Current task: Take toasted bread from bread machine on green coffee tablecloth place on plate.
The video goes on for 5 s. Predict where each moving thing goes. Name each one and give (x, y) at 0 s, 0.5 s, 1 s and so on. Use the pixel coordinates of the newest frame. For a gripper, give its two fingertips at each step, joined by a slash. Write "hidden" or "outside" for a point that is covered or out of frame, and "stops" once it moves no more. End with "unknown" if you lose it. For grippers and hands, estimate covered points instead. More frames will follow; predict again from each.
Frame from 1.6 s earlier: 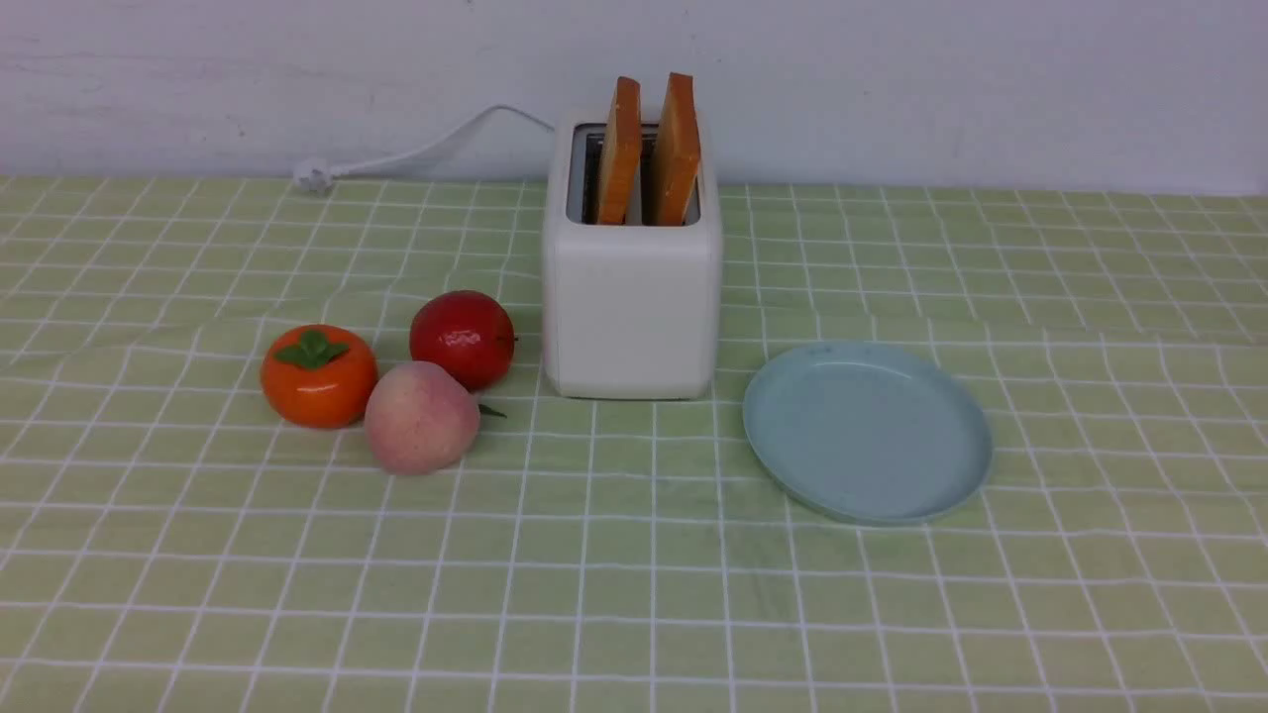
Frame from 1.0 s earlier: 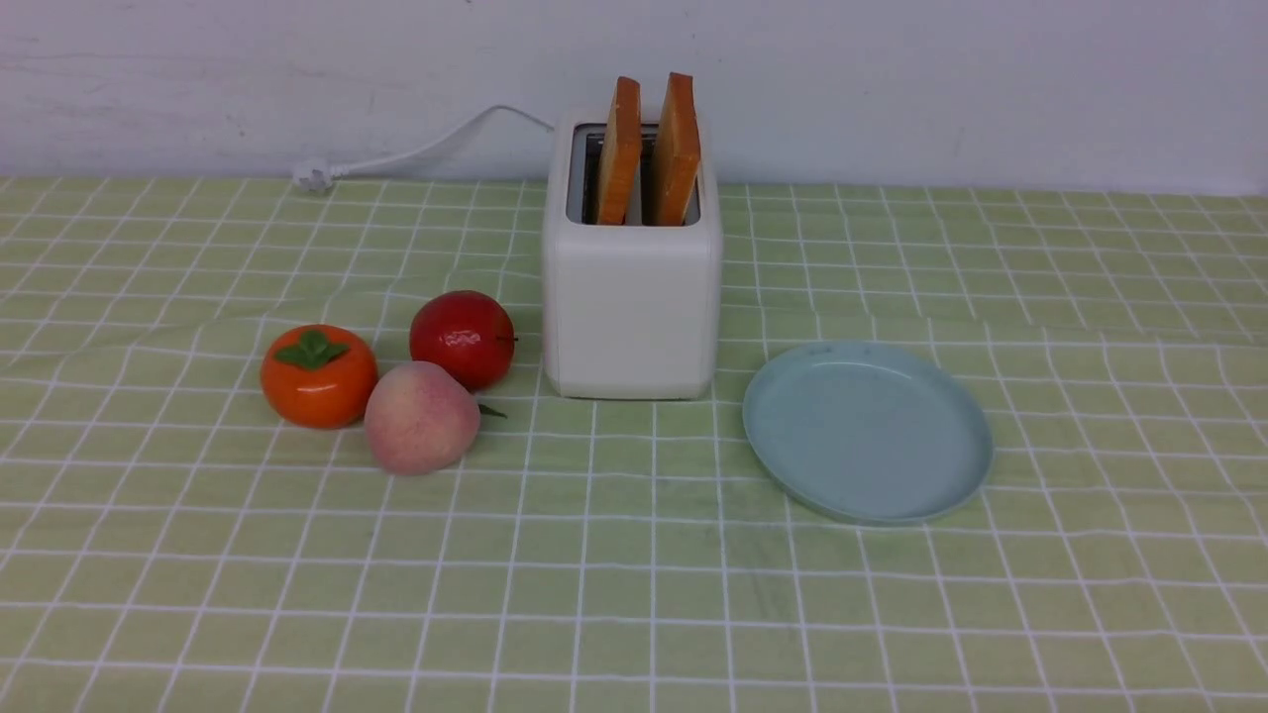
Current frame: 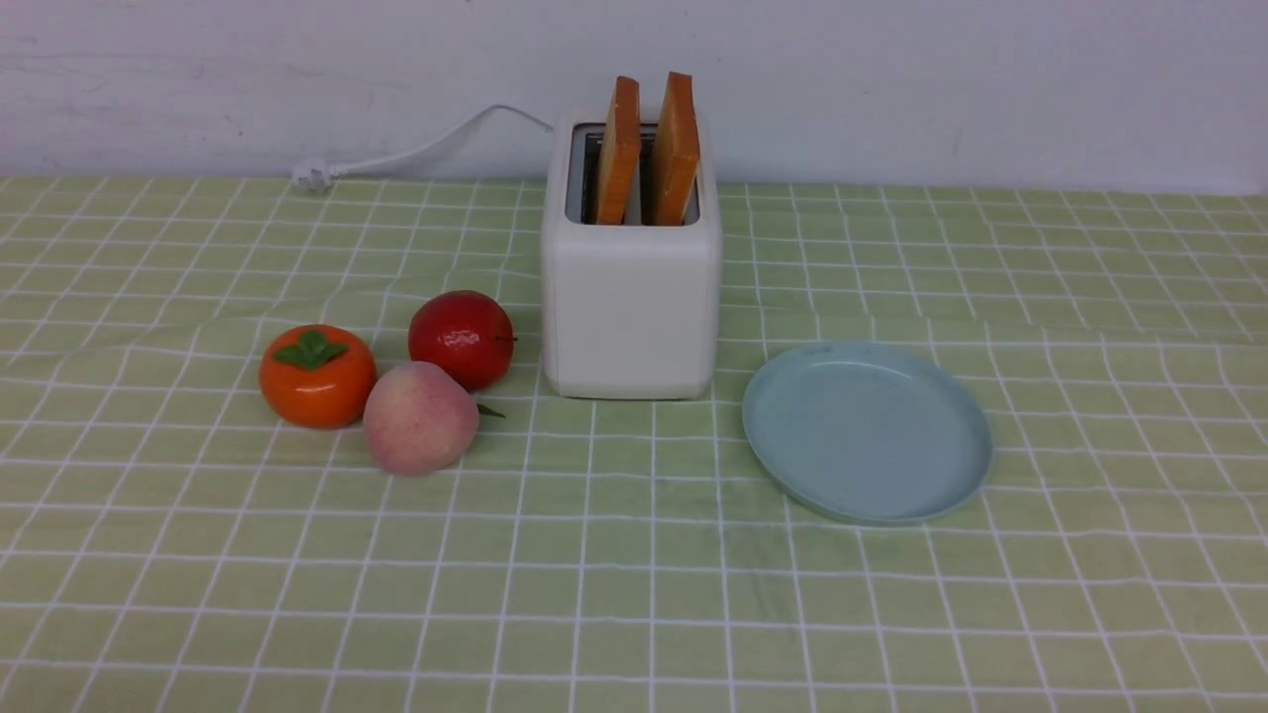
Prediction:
toasted bread slice: (620, 166) (620, 166) (620, 166) (620, 166) (620, 166) (610, 153) (599, 105) (745, 0) (925, 317) (909, 400) (887, 409)
robot's left gripper: outside (79, 551)/(79, 551) (300, 336)/(300, 336) (586, 193)/(601, 197) (591, 133)/(659, 148) (602, 132)/(643, 140) (598, 89)/(615, 92) outside (917, 259)/(935, 263) (900, 343)/(916, 346) (857, 337)/(919, 344)

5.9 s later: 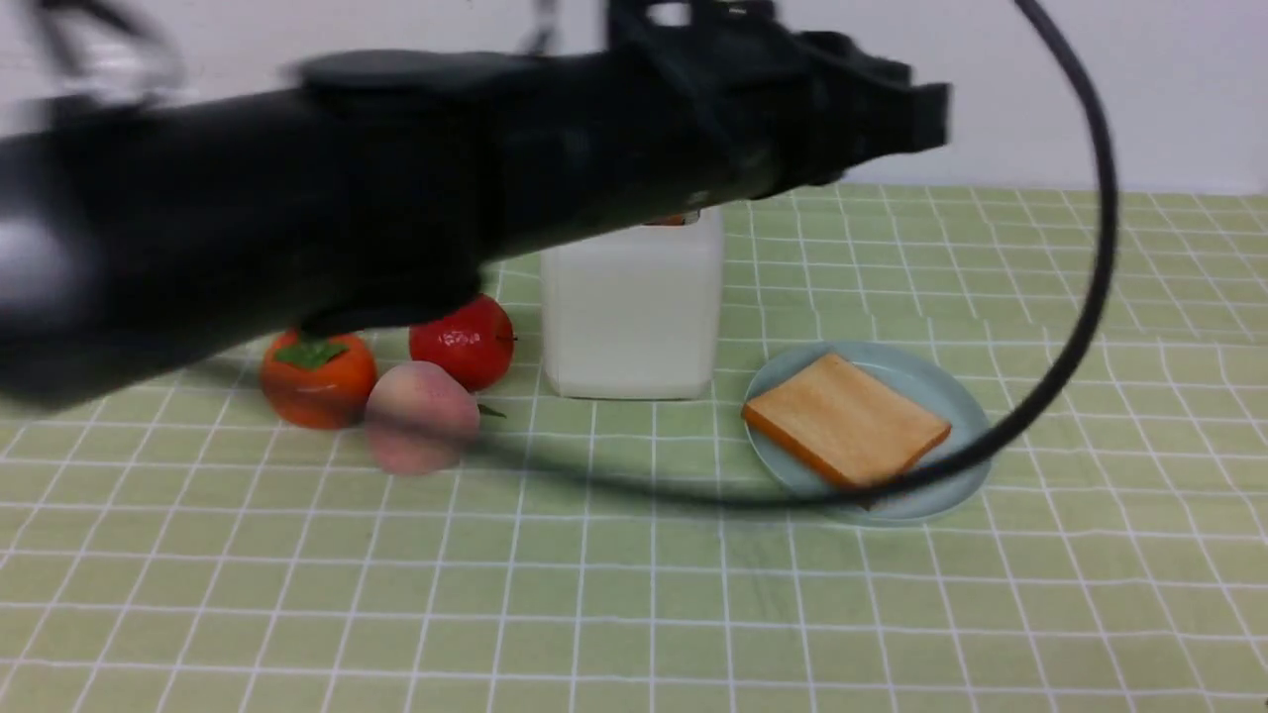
toasted bread slice: (846, 426) (846, 426) (846, 426) (846, 426) (846, 426) (846, 426) (845, 426) (841, 425) (838, 425) (812, 428) (812, 428)
toasted bread slice: (676, 162) (676, 162) (676, 162) (671, 162) (661, 162) (684, 132) (810, 76) (913, 339) (830, 369) (854, 418) (854, 418)
light blue plate: (868, 432) (868, 432) (868, 432) (868, 432) (868, 432) (868, 432) (868, 432) (868, 432) (862, 433) (838, 436) (838, 436)
robot's left gripper: (891, 88)/(891, 88) (370, 314)/(370, 314) (58, 494)/(58, 494) (106, 515)/(106, 515) (120, 523)/(120, 523) (123, 525)/(123, 525) (69, 500)/(69, 500) (121, 525)/(121, 525) (125, 527)/(125, 527) stops
robot's right gripper: outside (1126, 483)/(1129, 483) (744, 196)/(763, 193) (638, 135)/(699, 128) (653, 154)/(676, 151) (662, 115)/(677, 113) outside (923, 256)/(936, 259) (874, 299)/(888, 306) (982, 310)/(1028, 331) outside

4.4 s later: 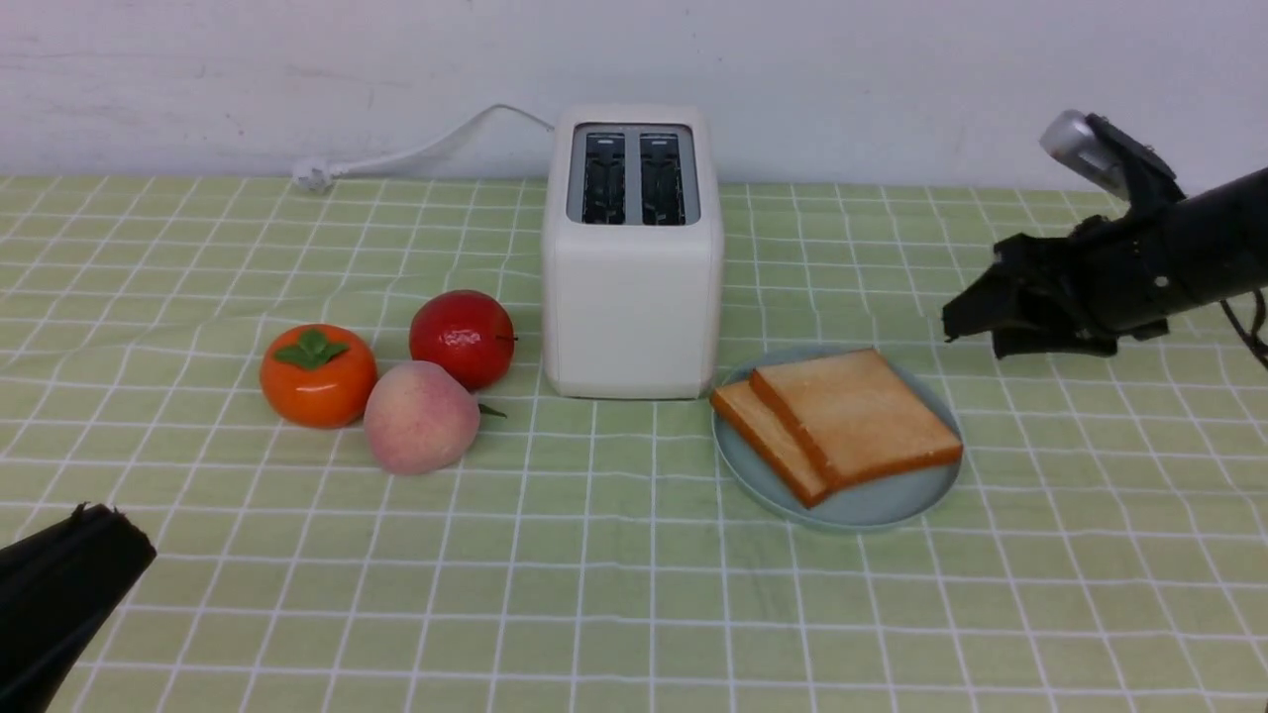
robot's left gripper: (126, 528)/(126, 528) (126, 528)/(126, 528) (127, 529)/(127, 529) (125, 528)/(126, 528) (123, 526)/(125, 527) (122, 525)/(126, 527) (125, 525)/(131, 528) (149, 538)/(154, 541) (224, 626)/(229, 631) (34, 637)/(34, 637) outside
robot's right gripper: (948, 319)/(992, 337) (1199, 273)/(1211, 275) outside outside outside outside stops

